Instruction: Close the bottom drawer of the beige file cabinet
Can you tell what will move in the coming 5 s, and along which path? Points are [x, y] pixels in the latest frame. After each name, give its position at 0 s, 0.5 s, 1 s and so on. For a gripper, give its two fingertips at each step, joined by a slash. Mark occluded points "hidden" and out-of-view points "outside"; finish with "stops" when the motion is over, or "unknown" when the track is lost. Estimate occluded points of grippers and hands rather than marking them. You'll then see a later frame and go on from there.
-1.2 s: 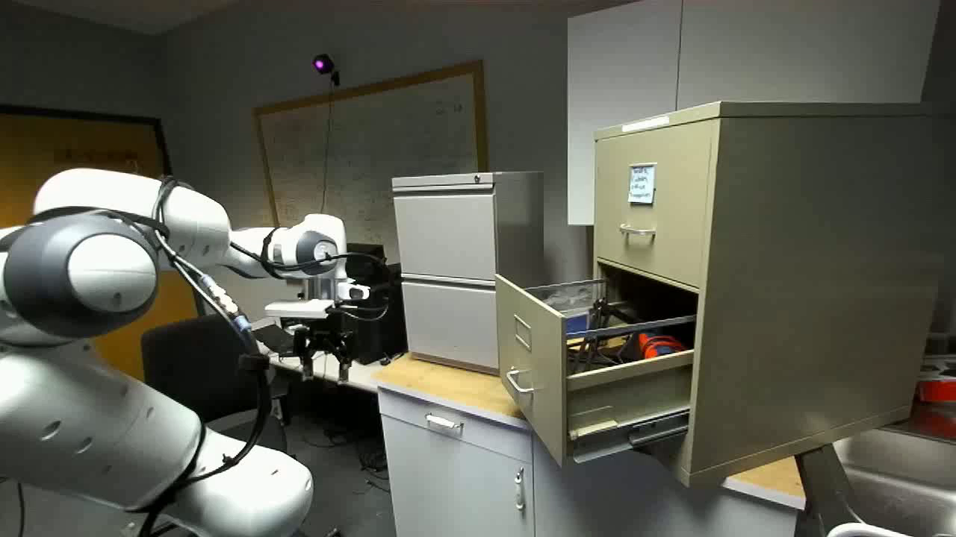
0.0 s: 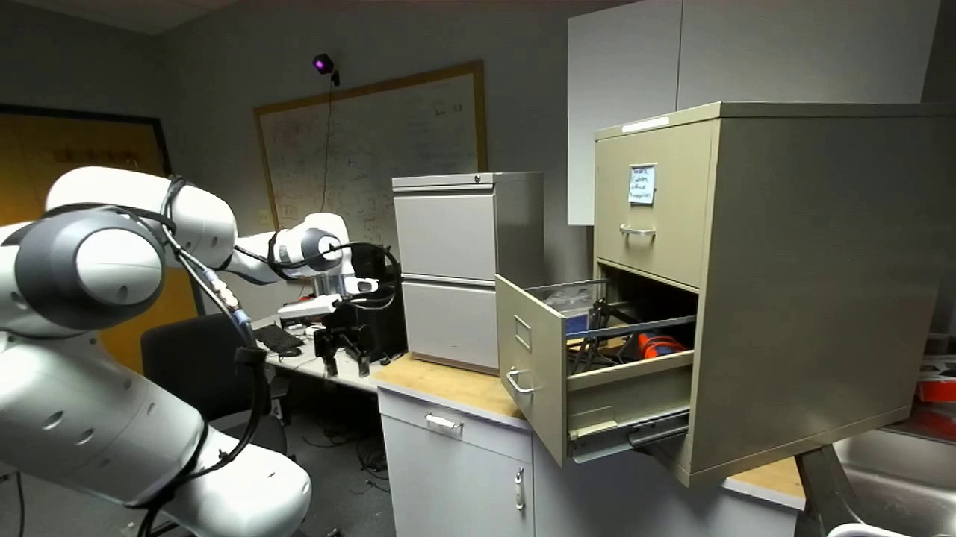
beige file drawer: [589, 364] [589, 364] [589, 364] [600, 360] [612, 356] [623, 352] [630, 351] [632, 350] [633, 349] [642, 345] [645, 345]
gripper: [365, 373]/[335, 374] [398, 353]/[389, 359] [426, 338]/[426, 338] [477, 312]/[477, 312] [527, 319]/[527, 320] [577, 310]/[576, 310] [601, 294]/[601, 294] [601, 289]/[601, 289] [585, 305]/[585, 305] [600, 303]/[600, 303] [609, 297]/[608, 297]

